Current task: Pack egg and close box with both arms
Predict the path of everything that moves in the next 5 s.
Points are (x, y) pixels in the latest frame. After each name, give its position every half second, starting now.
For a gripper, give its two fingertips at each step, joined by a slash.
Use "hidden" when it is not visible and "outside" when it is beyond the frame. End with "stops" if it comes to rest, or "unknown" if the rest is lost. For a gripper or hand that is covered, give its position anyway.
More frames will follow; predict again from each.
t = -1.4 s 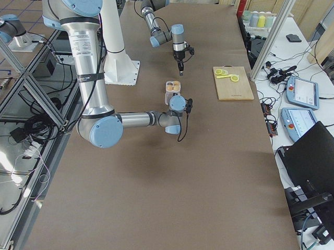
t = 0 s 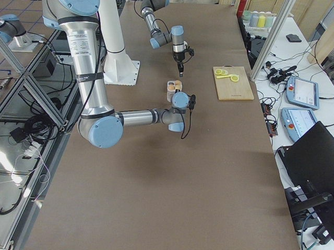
robot's right gripper: (175, 100)/(175, 100) (175, 99)/(175, 99) (176, 97)/(176, 97) (177, 95)/(177, 95) (178, 93)/(178, 93) (178, 91)/(178, 91) (179, 88)/(179, 88) (180, 85)/(180, 85) (181, 80)/(181, 80) (181, 78)/(181, 78) (181, 75)/(181, 75)

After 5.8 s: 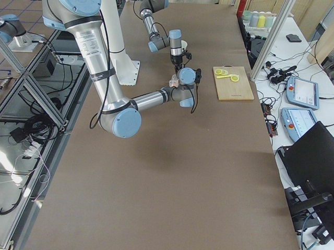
robot's left gripper: (179, 81)/(179, 81) (180, 80)/(180, 80) (179, 81)/(179, 81) (179, 81)/(179, 81) (182, 79)/(182, 79) (184, 76)/(184, 76) (185, 76)/(185, 76) (185, 76)/(185, 76) (185, 75)/(185, 75) stops

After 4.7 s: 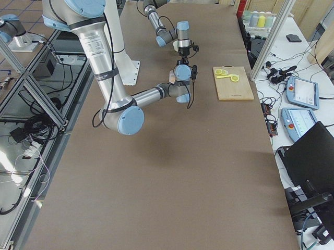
robot's left gripper: (185, 74)/(185, 74) (185, 73)/(185, 73) (186, 72)/(186, 72) (187, 70)/(187, 70) (189, 66)/(189, 66) (190, 64)/(190, 64) (189, 64)/(189, 64) (189, 64)/(189, 64) (188, 65)/(188, 65) (180, 71)/(180, 71) (178, 69)/(178, 69)
robot's right gripper: (177, 71)/(177, 71) (176, 69)/(176, 71) (177, 67)/(176, 71) (177, 65)/(177, 69) (176, 63)/(176, 67) (174, 62)/(173, 66) (171, 56)/(170, 66) (170, 51)/(169, 63) (171, 50)/(169, 63) (175, 50)/(174, 63) (176, 51)/(175, 63)

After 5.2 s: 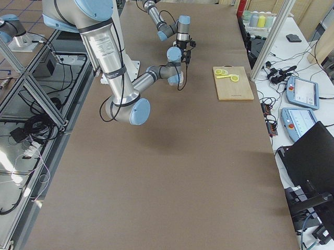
robot's left gripper: (179, 66)/(179, 66) (180, 65)/(180, 65) (180, 65)/(180, 65) (181, 65)/(181, 65) (184, 62)/(184, 62) (194, 47)/(195, 47) (197, 24)/(200, 24) (201, 6)/(204, 6) outside outside outside
robot's right gripper: (176, 51)/(175, 64) (180, 53)/(178, 66) (178, 55)/(176, 68) (178, 53)/(176, 66) (178, 55)/(176, 67) (181, 55)/(178, 68) (193, 67)/(192, 81) (204, 93)/(205, 107) (202, 123)/(205, 138) (196, 154)/(201, 169) (187, 159)/(191, 177)

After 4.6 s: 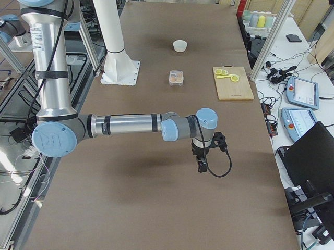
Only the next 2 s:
robot's right gripper: (195, 155)/(200, 171) (186, 159)/(190, 177) (183, 157)/(186, 175) stops

